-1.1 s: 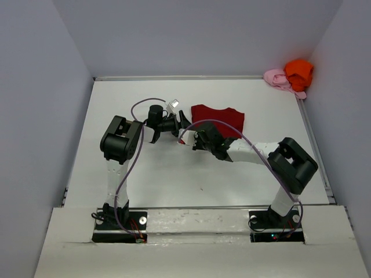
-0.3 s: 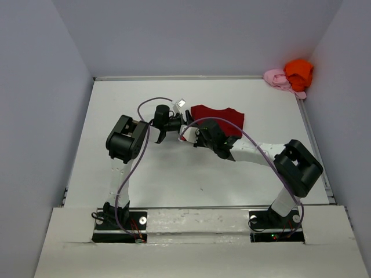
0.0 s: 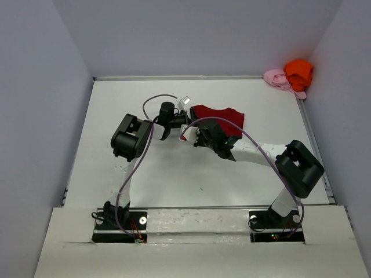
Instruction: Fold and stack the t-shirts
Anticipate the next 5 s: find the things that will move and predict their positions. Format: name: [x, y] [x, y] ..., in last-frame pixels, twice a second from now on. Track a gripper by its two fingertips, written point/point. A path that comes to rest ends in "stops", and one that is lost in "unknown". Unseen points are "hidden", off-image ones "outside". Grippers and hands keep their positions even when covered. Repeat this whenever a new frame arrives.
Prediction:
dark red folded t-shirt: [217, 122] [215, 121] [186, 104] [166, 96] [134, 91] [117, 91] [111, 92] stops
robot's left gripper: [203, 130]/[208, 127] [203, 131]/[203, 131] [174, 106]/[175, 106] [152, 100]/[152, 100] [121, 96]/[122, 96] [105, 96]/[105, 96] [84, 92]/[99, 97] [76, 75]/[94, 79] [107, 108]/[126, 111] [107, 112]/[125, 113] [111, 112]/[129, 114]
robot's right gripper: [204, 133]/[204, 133] [205, 136]/[207, 128] [214, 125]/[220, 114] [215, 125]/[220, 114] [216, 126]/[221, 115] [217, 125]/[222, 115] [217, 125]/[222, 115] [220, 124]/[226, 114] [263, 109]/[274, 104] [256, 119]/[267, 118] [251, 123]/[261, 120]

